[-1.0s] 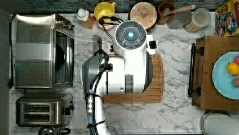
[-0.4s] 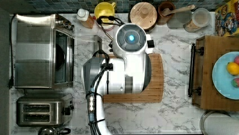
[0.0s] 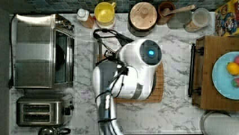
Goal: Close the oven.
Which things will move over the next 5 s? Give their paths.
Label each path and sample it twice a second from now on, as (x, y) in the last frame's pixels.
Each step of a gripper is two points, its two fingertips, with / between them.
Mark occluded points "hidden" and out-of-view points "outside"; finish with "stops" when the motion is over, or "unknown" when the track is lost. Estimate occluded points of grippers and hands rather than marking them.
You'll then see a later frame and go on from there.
gripper: (116, 61)/(113, 59) (116, 66)/(113, 65) (113, 70)/(111, 69) (111, 68)/(108, 68) (107, 70)/(105, 69) (107, 69)/(105, 68) (103, 69)/(101, 69) (103, 68)/(101, 68) (102, 68)/(100, 67) (101, 67)/(98, 66) (98, 65)/(95, 65)

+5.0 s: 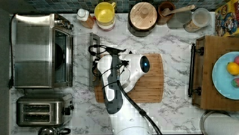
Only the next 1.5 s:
glass oven door: (84, 60) (81, 59) (73, 59) (62, 59)
gripper: (98, 65)/(95, 65) (93, 64)/(91, 64) (81, 61)/(78, 61) (51, 60)/(48, 61)

